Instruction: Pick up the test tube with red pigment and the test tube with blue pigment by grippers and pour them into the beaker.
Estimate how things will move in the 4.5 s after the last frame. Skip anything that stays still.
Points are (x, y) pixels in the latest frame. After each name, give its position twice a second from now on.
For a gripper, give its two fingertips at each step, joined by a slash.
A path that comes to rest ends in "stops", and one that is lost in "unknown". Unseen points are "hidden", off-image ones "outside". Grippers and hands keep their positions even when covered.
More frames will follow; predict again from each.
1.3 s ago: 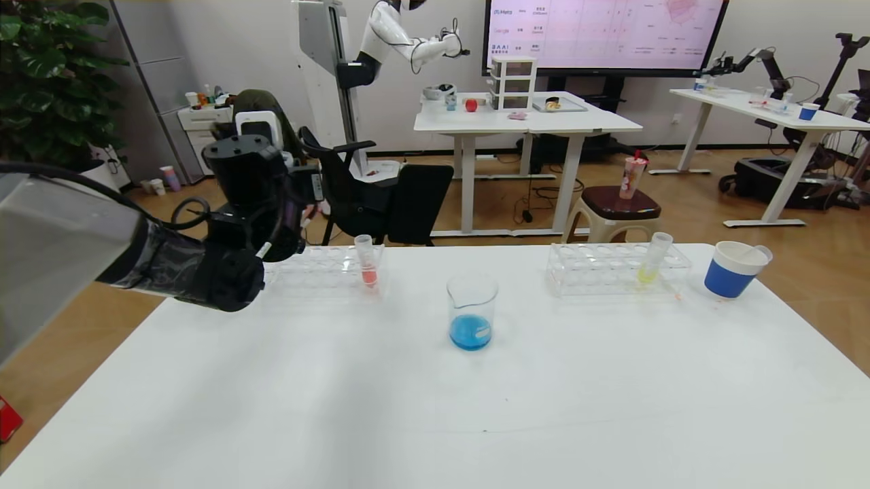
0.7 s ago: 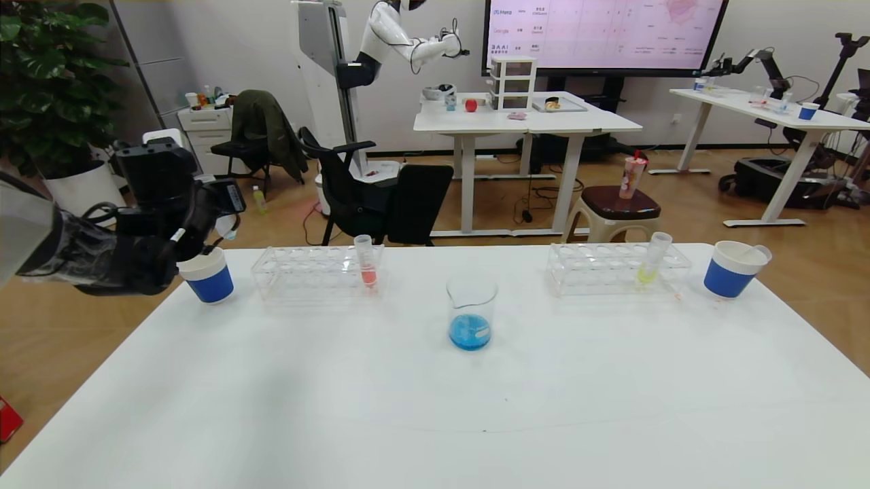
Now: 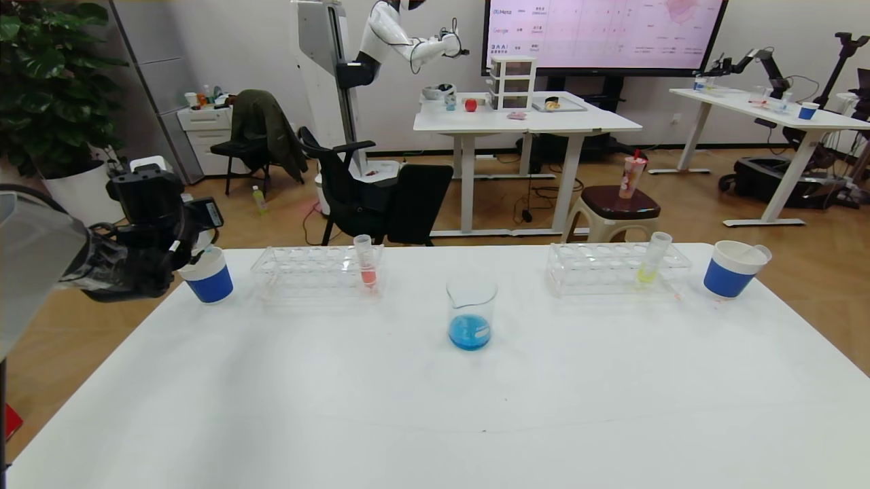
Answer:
empty clear test tube: (197, 234) (203, 255) (208, 269) hidden hidden hidden hidden (208, 269) stops
robot's left gripper: (183, 205)/(199, 201) (189, 228)/(204, 224) (175, 241)/(230, 227) (184, 209)/(242, 198) (234, 185)/(294, 181) (176, 175)/(257, 178) (6, 188)/(126, 180) outside outside outside

